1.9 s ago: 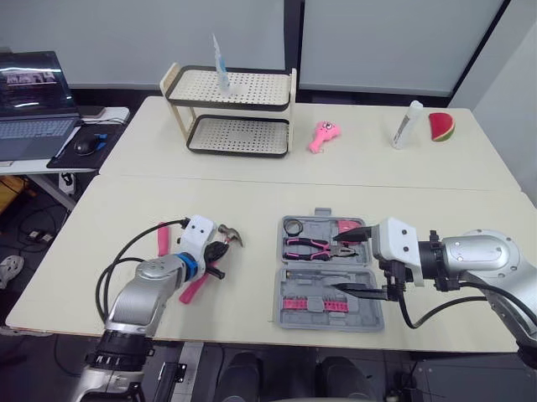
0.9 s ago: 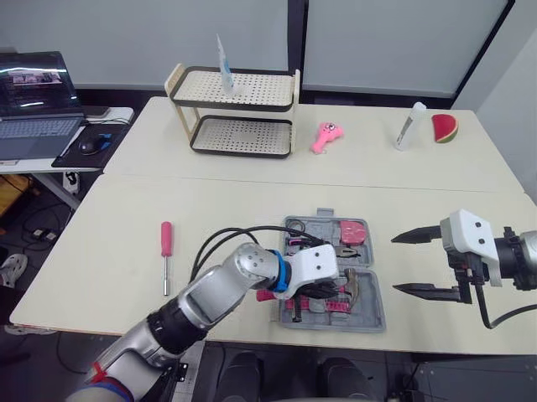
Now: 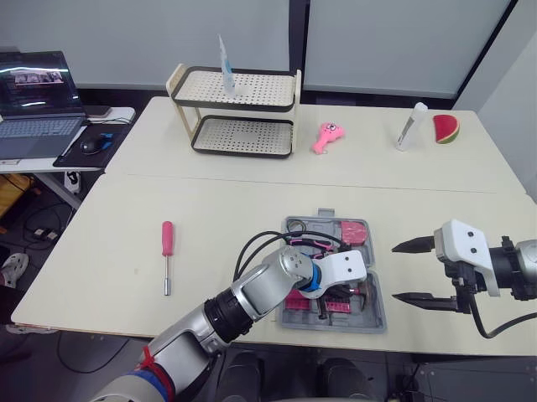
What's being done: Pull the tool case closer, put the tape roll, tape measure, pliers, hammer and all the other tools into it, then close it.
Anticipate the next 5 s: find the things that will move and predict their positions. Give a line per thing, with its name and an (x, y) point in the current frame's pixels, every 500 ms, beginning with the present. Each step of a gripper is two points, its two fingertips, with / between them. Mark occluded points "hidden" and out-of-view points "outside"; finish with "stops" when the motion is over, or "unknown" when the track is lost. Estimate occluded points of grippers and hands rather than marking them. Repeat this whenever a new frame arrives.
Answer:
left gripper: (351, 290)/(352, 294) (354, 291)/(356, 296) (351, 280)/(353, 283) (321, 287)/(324, 291) (323, 285)/(325, 289) (325, 283)/(327, 287) (243, 266)/(248, 269) (107, 240)/(116, 242) (69, 286)/(107, 284) (67, 290)/(106, 286) (120, 259)/(157, 250)
right gripper: (392, 250)/(392, 295) (392, 251)/(391, 296) (393, 249)/(391, 294) (392, 245)/(389, 291) (394, 248)/(391, 293) (395, 251)/(392, 295) (397, 245)/(392, 289) (398, 234)/(392, 276) (432, 250)/(418, 285) (416, 234)/(405, 271) (348, 232)/(352, 280)

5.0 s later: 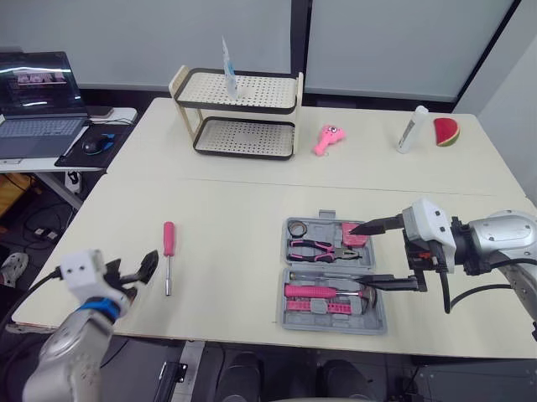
pink-handled screwdriver: (167, 257) (167, 257) (166, 258) (228, 266) (238, 270) (238, 270) (240, 270) (239, 270) (237, 270) (237, 275) (236, 280)
left gripper: (120, 259)/(157, 250) (152, 253)/(179, 246) (164, 247)/(172, 245) (228, 253)/(238, 253) (237, 256)/(247, 255) (228, 259)/(253, 255) (224, 215)/(236, 246) (227, 225)/(244, 245) (231, 249)/(259, 246) (235, 254)/(255, 254) (238, 259)/(251, 261)
right gripper: (348, 232)/(352, 280) (345, 234)/(348, 281) (347, 240)/(352, 288) (350, 244)/(354, 291) (355, 247)/(357, 295) (358, 248)/(360, 296) (351, 244)/(349, 292) (343, 250)/(340, 298) (336, 259)/(331, 306) stops

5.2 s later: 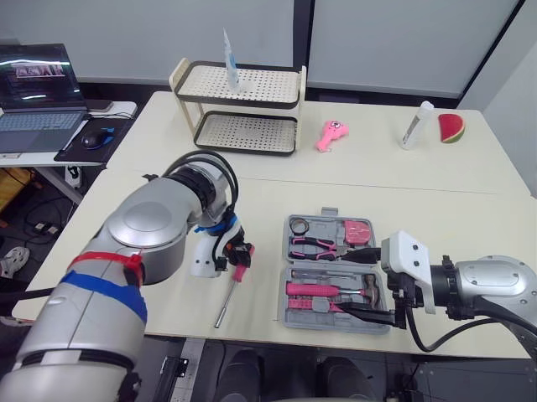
pink-handled hammer: (332, 291) (331, 290) (326, 290) stops
pink-handled screwdriver: (236, 282) (219, 266) (216, 251) (213, 263) (208, 259) (206, 265) (210, 261) (214, 258) (216, 256) (211, 258) (206, 261)
grey tool case: (333, 274) (331, 274) (326, 273) (326, 273) (319, 272) (319, 272) (321, 272) stops
black tape roll: (299, 226) (297, 226) (292, 226) (290, 226) (284, 226) (284, 226) (286, 226) stops
pink tape measure: (357, 232) (355, 232) (350, 230) (348, 230) (341, 229) (341, 229) (343, 229) stops
pink and black pliers: (326, 250) (324, 249) (319, 249) stops
left gripper: (240, 260)/(249, 264) (215, 248)/(225, 248) (206, 240)/(215, 237) (204, 253)/(211, 249) (198, 259)/(203, 252) (193, 268)/(199, 281) (194, 255)/(207, 269) (194, 242)/(215, 258) (195, 233)/(221, 250) (199, 241)/(218, 255) (203, 250)/(216, 259)
right gripper: (340, 257)/(334, 304) (338, 257)/(333, 304) (334, 256)/(329, 304) (331, 260)/(326, 306) (327, 260)/(320, 303) (318, 255)/(309, 299) (317, 252)/(307, 295) (315, 248)/(305, 290) (314, 244)/(304, 286) stops

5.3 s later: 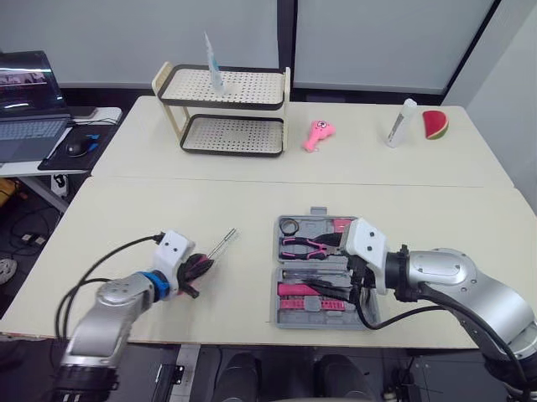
pink-handled screwdriver: (203, 262) (281, 285) (318, 301) (328, 312) (333, 317) stops
left gripper: (206, 255)/(214, 261) (278, 282)/(283, 292) (316, 300)/(319, 310) (329, 311)/(332, 319) (336, 316)/(339, 323) (338, 311)/(340, 327) (331, 314)/(333, 326) (323, 318)/(326, 323) (324, 314)/(326, 319) (321, 314)/(323, 319) (304, 294)/(306, 298)
right gripper: (312, 240)/(302, 281) (355, 250)/(352, 295) (376, 261)/(377, 308) (381, 272)/(384, 321) (384, 275)/(386, 325) (385, 274)/(387, 323) (383, 273)/(385, 321) (382, 272)/(383, 320) (380, 272)/(382, 320) (378, 269)/(380, 315) (378, 269)/(380, 296)

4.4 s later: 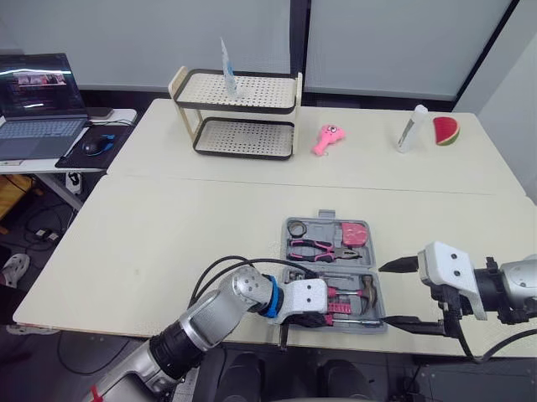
pink-handled hammer: (331, 292) (331, 292) (331, 292) (331, 292) (330, 292) (329, 297) (329, 303) stops
pink-handled screwdriver: (331, 319) (331, 319) (331, 319) (331, 319) (328, 319) (328, 325) (328, 332) stops
grey tool case: (331, 276) (331, 276) (331, 276) (331, 276) (330, 276) (329, 281) (329, 286) stops
pink and black pliers: (324, 251) (324, 251) (324, 251) (324, 251) (324, 251) (323, 255) (322, 260) stops
left gripper: (325, 318)/(326, 323) (307, 298)/(309, 302) (290, 278)/(292, 281) (281, 265)/(284, 268) (285, 263)/(288, 265) (286, 267)/(288, 269) (285, 272)/(288, 275) (285, 275)/(288, 277) (253, 263)/(257, 266) (309, 307)/(311, 312) (314, 317)/(316, 321)
right gripper: (378, 270)/(380, 319) (378, 269)/(380, 300) (378, 268)/(379, 281) (375, 267)/(377, 270) (369, 267)/(370, 270) (368, 272)/(369, 274) (368, 277)/(369, 279) (368, 279)/(369, 281) (397, 274)/(399, 276) (388, 268)/(388, 271) (389, 270)/(390, 272)

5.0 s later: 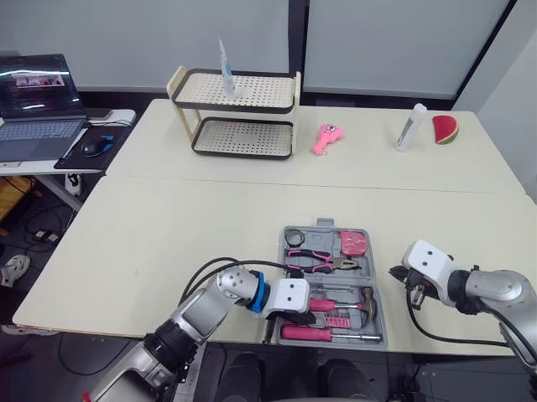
grey tool case: (329, 288) (329, 288) (329, 288) (329, 288) (328, 288) (324, 286) (322, 282) (325, 292) (327, 301) (330, 311) (332, 311)
black tape roll: (294, 238) (294, 238) (294, 238) (294, 238) (292, 238) (286, 236) (280, 234) hidden hidden hidden hidden
pink and black pliers: (322, 262) (322, 262) (322, 262) (322, 262) (320, 262) (315, 260) (311, 259) hidden hidden hidden hidden
left gripper: (314, 317)/(316, 321) (316, 318)/(318, 322) (318, 318)/(320, 322) (318, 318)/(320, 322) (317, 319)/(318, 323) (314, 320)/(315, 324) (313, 320)/(315, 324) (293, 310)/(295, 315) (273, 301)/(275, 305) (253, 291)/(256, 296) (272, 289)/(274, 293)
right gripper: (389, 270)/(390, 272) (379, 255)/(381, 259) (368, 242)/(372, 248) (356, 241)/(362, 248) (344, 239)/(355, 248) (336, 234)/(347, 244) (328, 232)/(341, 240) (352, 247)/(361, 266) (377, 261)/(382, 293) (401, 276)/(403, 320) (389, 303)/(392, 324)

